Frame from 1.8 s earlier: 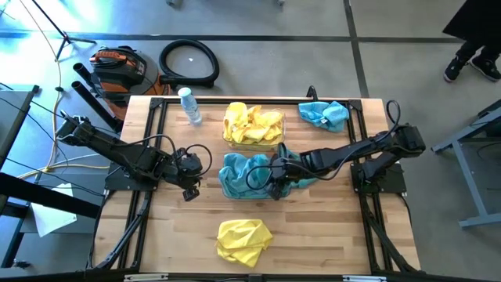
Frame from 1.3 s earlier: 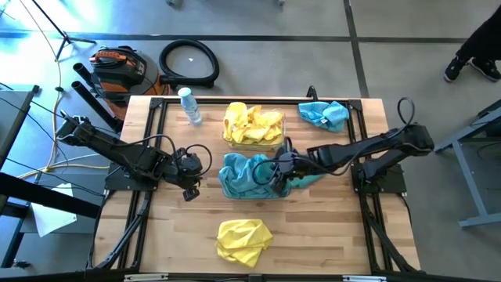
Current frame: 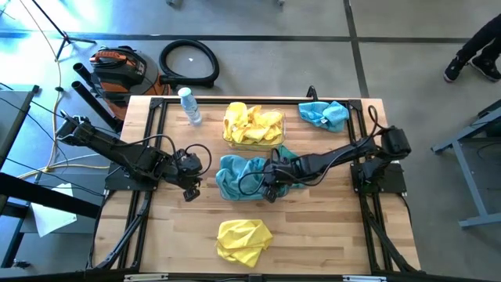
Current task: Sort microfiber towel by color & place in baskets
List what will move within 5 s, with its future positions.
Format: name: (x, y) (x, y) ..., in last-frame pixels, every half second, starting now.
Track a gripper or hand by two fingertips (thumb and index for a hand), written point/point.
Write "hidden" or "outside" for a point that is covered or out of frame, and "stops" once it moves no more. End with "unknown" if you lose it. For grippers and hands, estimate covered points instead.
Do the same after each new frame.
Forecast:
light blue towel: (324, 115) (324, 115) (324, 115) (324, 115) (324, 115) (324, 115) (323, 116) (320, 117) (317, 117) (303, 123) (282, 133)
robot's right gripper: (263, 185)/(266, 181) (264, 181)/(266, 176) (282, 176)/(287, 173) (306, 169)/(311, 166) (314, 128)/(319, 126) (320, 118)/(329, 117) (324, 124)/(331, 123) (329, 122)/(329, 122) (329, 120)/(329, 120) (329, 97)/(329, 97) (298, 102)/(298, 102)

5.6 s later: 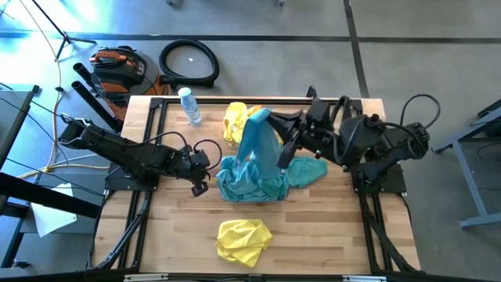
light blue towel: (258, 145) (252, 158) (246, 171) (244, 173) (243, 173) (243, 174) stops
robot's left gripper: (206, 170)/(207, 174) (204, 170)/(206, 173) (204, 171)/(205, 175) (198, 174)/(200, 178) (188, 168)/(189, 171) (184, 166)/(185, 169) stops
robot's right gripper: (267, 115)/(267, 115) (252, 142)/(252, 142) (256, 167)/(256, 167) (252, 179)/(252, 179) (247, 184)/(247, 184) (243, 191)/(243, 191) (237, 189)/(240, 187) (247, 177)/(251, 174) (257, 176)/(257, 176) (254, 178)/(254, 178) (256, 182)/(256, 182)

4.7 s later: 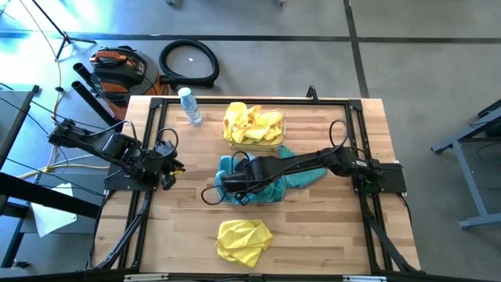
robot's right gripper: (255, 184)/(255, 184) (256, 180)/(256, 180) (261, 177)/(261, 177) (263, 173)/(263, 173) (295, 168)/(295, 168) (287, 178)/(287, 178) (258, 174)/(258, 174) (253, 183)/(253, 183) (251, 182)/(251, 182) (248, 173)/(248, 173) (267, 175)/(267, 175)

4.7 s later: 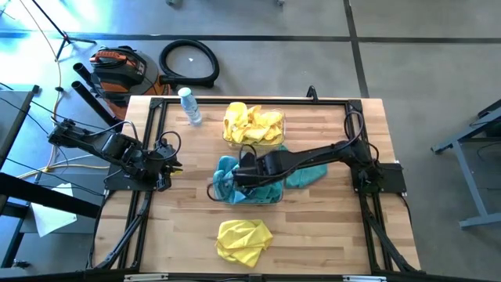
teal towel: (301, 167) (301, 167) (301, 167) (301, 167) (300, 167) (301, 166) (305, 165) (286, 161) (257, 165) (243, 173) (242, 179)
robot's left gripper: (182, 166)/(182, 170) (182, 166)/(182, 170) (186, 167)/(186, 171) (195, 169)/(196, 173) (195, 170)/(196, 173) (194, 169)/(195, 173) (182, 165)/(183, 169) (177, 159)/(178, 163) stops
robot's right gripper: (255, 174)/(255, 174) (281, 171)/(281, 171) (314, 166)/(314, 166) (321, 167)/(322, 167) (312, 168)/(317, 163) (314, 177)/(318, 174) (320, 173)/(321, 173) (303, 163)/(303, 163) (264, 171)/(264, 171) (248, 190)/(248, 190) (240, 175)/(240, 175)

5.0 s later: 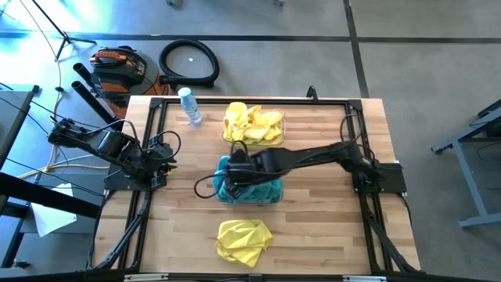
robot's left gripper: (176, 163)/(177, 166) (176, 163)/(177, 166) (176, 163)/(177, 166) (176, 164)/(176, 168) (179, 167)/(180, 171) (193, 187)/(194, 191) (212, 220)/(213, 224) (219, 230)/(220, 235) (221, 225)/(222, 230) (228, 221)/(230, 226) (241, 229)/(243, 236)
robot's right gripper: (240, 175)/(240, 175) (235, 187)/(235, 187) (235, 192)/(236, 192) (232, 191)/(235, 187) (235, 187)/(238, 182) (262, 199)/(264, 193) (277, 235)/(279, 229) (294, 251)/(296, 245) (296, 242)/(299, 236) (298, 238)/(301, 233) (300, 229)/(301, 224)

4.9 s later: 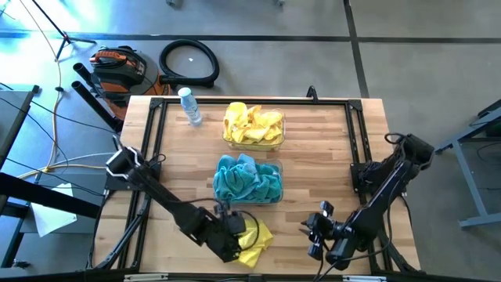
yellow towel: (243, 241) (243, 242) (243, 242) (246, 233) (252, 187) (253, 136) (253, 131) stops
hand on the left: outside outside outside outside outside outside outside outside outside (376, 19)/(370, 18) (388, 49)/(382, 49)
robot's left gripper: (240, 228)/(241, 235) (242, 234)/(243, 242) (241, 239)/(241, 241) (242, 237)/(242, 238) (245, 184)/(245, 184) (247, 120)/(247, 120) (256, 120)/(256, 120) (258, 127)/(258, 127) (260, 134)/(260, 135) (261, 131)/(262, 135) (261, 125)/(262, 130)
robot's right gripper: (300, 230)/(302, 225) (300, 230)/(302, 225) (300, 230)/(302, 225) (300, 230)/(302, 224) (298, 227)/(300, 221) (295, 213)/(298, 209) (290, 199)/(294, 196) stops

